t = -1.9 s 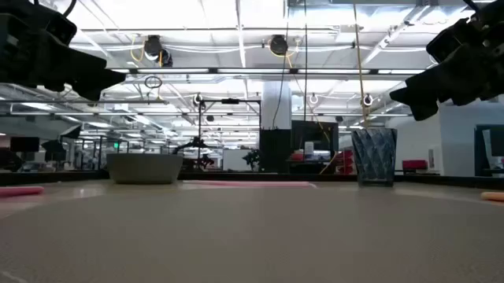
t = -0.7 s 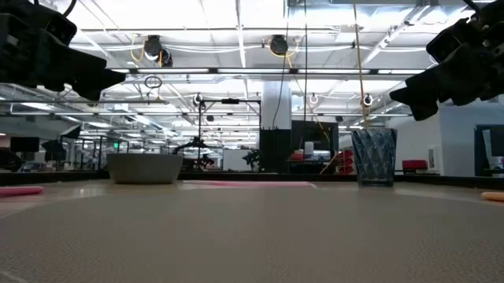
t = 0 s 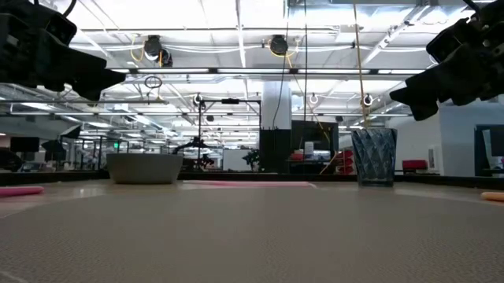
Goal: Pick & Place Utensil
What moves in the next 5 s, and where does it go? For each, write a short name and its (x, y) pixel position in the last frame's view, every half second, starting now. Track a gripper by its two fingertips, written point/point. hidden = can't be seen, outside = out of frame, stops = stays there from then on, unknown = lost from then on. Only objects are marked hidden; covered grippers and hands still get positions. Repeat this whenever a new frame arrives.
robot's left gripper: (124, 77)/(105, 64) (124, 77)/(105, 64) (124, 73)/(106, 60) (132, 57)/(124, 37) (137, 33)/(128, 11) (150, 44)/(156, 37) (155, 99)/(157, 98) (145, 138)/(148, 141) (144, 149)/(145, 150) (143, 150)/(142, 151) (134, 162)/(129, 165)
robot's right gripper: (402, 118)/(389, 127) (402, 115)/(388, 124) (399, 107)/(386, 118) (420, 17)/(397, 35) outside outside outside outside outside outside outside

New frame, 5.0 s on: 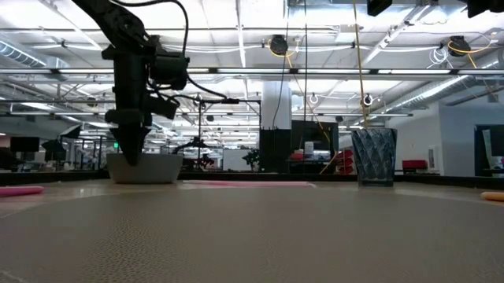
gray bowl: (145, 168) (140, 168) (139, 167) (148, 161) (174, 131) (201, 80) (221, 81) (226, 108) (223, 125) (219, 141) (223, 157)
robot's left gripper: (134, 162)/(129, 165) (132, 163)/(131, 164) (131, 163)/(131, 163) (129, 161)/(129, 161) (159, 122)/(159, 122) (167, 74)/(167, 74) (174, 48)/(174, 48) (175, 100)/(174, 100) (158, 107)/(157, 107) (145, 129)/(144, 129) (160, 132)/(140, 128)

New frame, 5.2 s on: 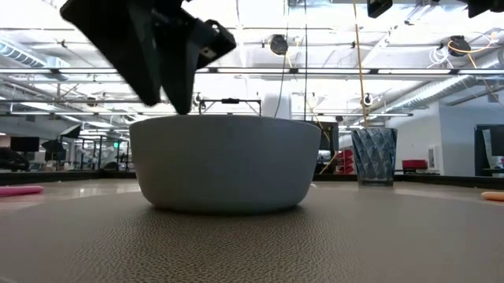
robot's left gripper: (182, 109)/(154, 102) (180, 49)/(161, 41) outside (126, 50)/(125, 39) (79, 109)/(87, 101) (90, 114)/(93, 107) (88, 114)/(92, 108) (43, 147)/(49, 143) (4, 173)/(11, 174) outside outside
robot's right gripper: outside outside outside (383, 9)/(367, 25) (397, 61)/(387, 70) (402, 57)/(390, 67) (435, 125)/(427, 135) (438, 131)/(432, 140) (434, 124)/(426, 133) (433, 121)/(424, 130) (434, 120)/(423, 129)

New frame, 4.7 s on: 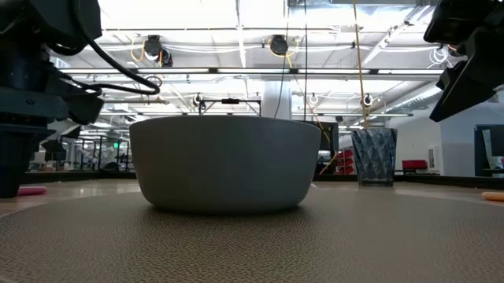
pink-handled fork: (19, 191) (21, 191) (24, 192) (24, 192) (24, 192) (24, 192) (25, 192) (27, 192) (34, 191) (52, 167) (89, 125)
robot's left gripper: outside outside outside outside outside outside outside outside outside (35, 165)/(37, 167) (96, 126)/(98, 127)
robot's right gripper: (433, 120)/(423, 129) (434, 120)/(423, 129) (429, 111)/(417, 121) (426, 103)/(413, 115) stops

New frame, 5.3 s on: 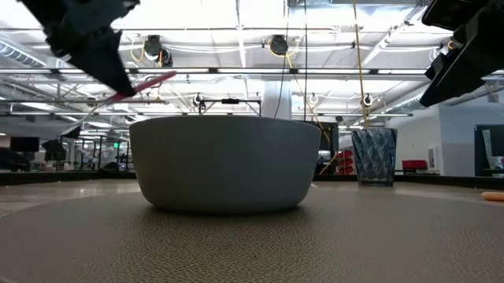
pink-handled fork: (117, 99) (169, 55) (215, 20) (238, 58) (234, 95) (229, 126) (225, 138) (223, 147) (244, 158) (249, 160) (249, 160)
robot's left gripper: (130, 94)/(132, 95) (191, 45)/(194, 43) (230, 1)/outside (243, 40)/(248, 36) (240, 72)/(245, 68) (231, 100)/(237, 96) (230, 114)/(236, 110) (225, 118)/(233, 113) (218, 125)/(229, 118) (218, 59)/(226, 53) (176, 7)/(176, 0)
robot's right gripper: (426, 103)/(413, 114) (422, 102)/(409, 113) (398, 84)/(387, 91) (383, 70)/(376, 79) (383, 68)/(375, 77) (383, 68)/(375, 77) (383, 68)/(375, 77) (387, 85)/(380, 92) (387, 84)/(379, 91) (418, 73)/(400, 89) (432, 11)/(409, 34)

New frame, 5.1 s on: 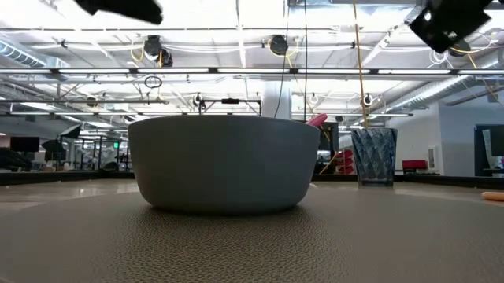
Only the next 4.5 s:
robot's left gripper: (162, 20)/(162, 14) (140, 53)/(140, 53) (128, 56)/(129, 55) (126, 55)/(126, 53) stops
robot's right gripper: (434, 27)/(413, 49) (487, 145)/(486, 151) outside outside outside outside outside outside outside outside

